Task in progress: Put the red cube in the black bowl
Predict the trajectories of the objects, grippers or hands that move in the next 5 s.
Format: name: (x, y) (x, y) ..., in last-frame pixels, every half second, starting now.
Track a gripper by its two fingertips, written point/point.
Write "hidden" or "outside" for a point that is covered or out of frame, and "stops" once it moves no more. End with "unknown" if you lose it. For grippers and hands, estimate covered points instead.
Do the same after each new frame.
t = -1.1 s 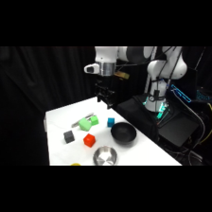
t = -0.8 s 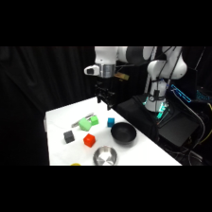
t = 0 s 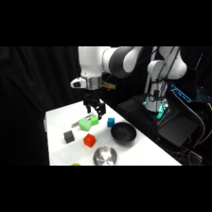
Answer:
red cube: (89, 140) (89, 140) (89, 140) (89, 140) (89, 140) (89, 141) (89, 141) (88, 141) (87, 140) (85, 137) (89, 131)
gripper: (90, 112)/(100, 119) (82, 117)/(92, 123) (81, 123)/(91, 129) (81, 129)/(91, 135) (81, 132)/(91, 138) (83, 135)/(93, 140) (85, 136)/(95, 141) (86, 138)/(93, 142) (86, 140)/(91, 143) (83, 136)/(89, 139) (88, 129)/(94, 132)

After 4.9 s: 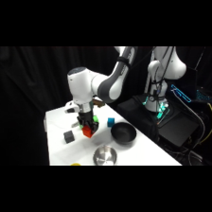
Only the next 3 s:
red cube: (88, 132) (98, 126) (112, 125) (122, 126) (124, 128) (124, 130) (122, 134)
gripper: (87, 130)/(93, 133) (96, 125)/(102, 128) (109, 124)/(116, 127) (119, 124)/(126, 128) (121, 126)/(128, 130) (121, 128)/(128, 132) (119, 126)/(130, 133)

